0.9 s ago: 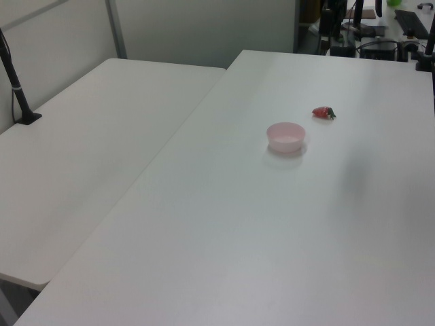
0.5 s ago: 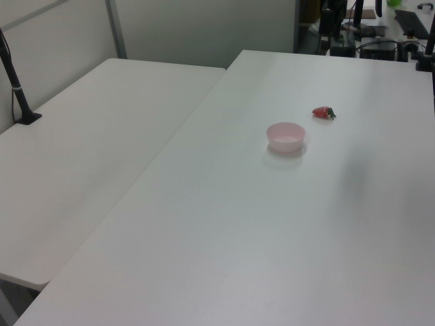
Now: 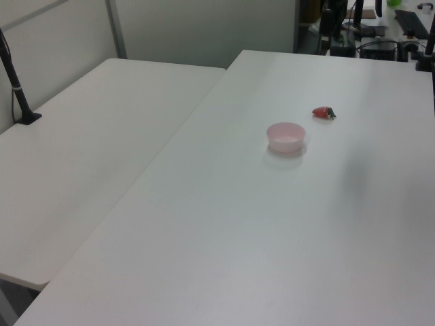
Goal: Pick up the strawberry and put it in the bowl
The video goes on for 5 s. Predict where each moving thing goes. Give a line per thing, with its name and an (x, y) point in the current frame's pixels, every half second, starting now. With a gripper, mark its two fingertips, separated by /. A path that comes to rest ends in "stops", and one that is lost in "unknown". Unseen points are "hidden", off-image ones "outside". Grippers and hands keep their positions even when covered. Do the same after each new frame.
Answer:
red strawberry: (324, 113) (324, 113) (324, 113) (324, 113) (323, 113) (320, 116) (322, 115) (323, 115) (317, 113) (301, 108) (289, 121)
gripper: (336, 38)/(326, 50) (337, 43)/(332, 55) (327, 87)/(314, 98) (329, 103)/(317, 116) (326, 113)/(318, 120) (316, 107)/(308, 114) (318, 108)/(308, 115) (331, 109)/(315, 117) (325, 115)/(316, 119) (307, 108)/(307, 108) (289, 137)/(289, 137)

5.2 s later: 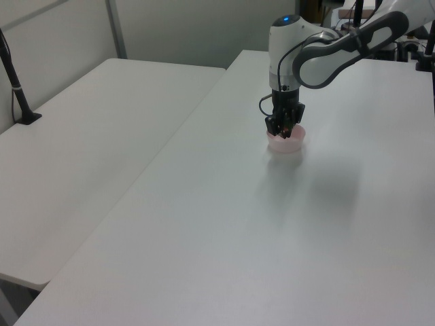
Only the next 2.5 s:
red strawberry: (285, 130) (283, 135) (280, 141) stops
gripper: (288, 138)/(284, 140) (292, 128)/(273, 137) (306, 97)/(283, 108) (354, 45)/(333, 60) (343, 33)/(333, 46) (339, 32)/(331, 45)

